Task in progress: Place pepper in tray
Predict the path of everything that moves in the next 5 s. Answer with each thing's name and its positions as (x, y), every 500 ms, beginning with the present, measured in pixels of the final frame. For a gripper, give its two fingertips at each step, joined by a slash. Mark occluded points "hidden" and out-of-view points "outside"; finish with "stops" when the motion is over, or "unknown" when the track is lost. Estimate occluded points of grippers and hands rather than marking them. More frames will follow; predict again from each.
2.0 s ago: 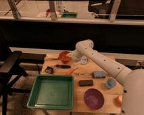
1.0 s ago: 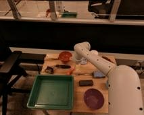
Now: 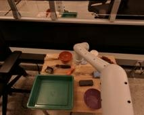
orange-red chili pepper: (72, 71) (72, 71) (71, 71) (71, 71) (71, 68) (71, 62) (70, 58) (65, 60) (61, 62) (59, 66) (56, 69)
robot's right gripper: (76, 71)/(72, 64) (76, 71)/(72, 65) (76, 71)/(72, 65) (74, 69)/(73, 68) (75, 65)/(74, 64) (76, 57)/(76, 56) (75, 53)/(75, 52) (69, 55)/(68, 54) (64, 57)/(64, 56) (62, 60)/(61, 59) (59, 61)/(58, 60)

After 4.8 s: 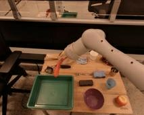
orange-red chili pepper: (58, 67) (53, 71) (50, 74) (49, 75) (46, 82) (42, 91) (44, 92) (46, 90) (48, 89) (49, 90) (50, 91)
robot's right gripper: (61, 61)/(60, 60) (56, 64)/(55, 64) (54, 68)/(53, 67) (53, 68)/(52, 67) (50, 74)/(49, 73) (45, 83)/(44, 83) (47, 84)/(46, 83) (48, 83)/(48, 82) (51, 83)/(51, 82) (52, 83)/(52, 82) (55, 86)/(49, 81)

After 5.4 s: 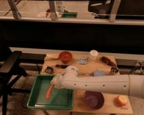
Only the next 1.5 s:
orange-red chili pepper: (50, 92) (53, 89) (53, 91) (53, 93)
robot's right gripper: (58, 88)/(46, 78) (59, 88)/(47, 78) (59, 88)/(47, 77) (57, 85)/(48, 77)

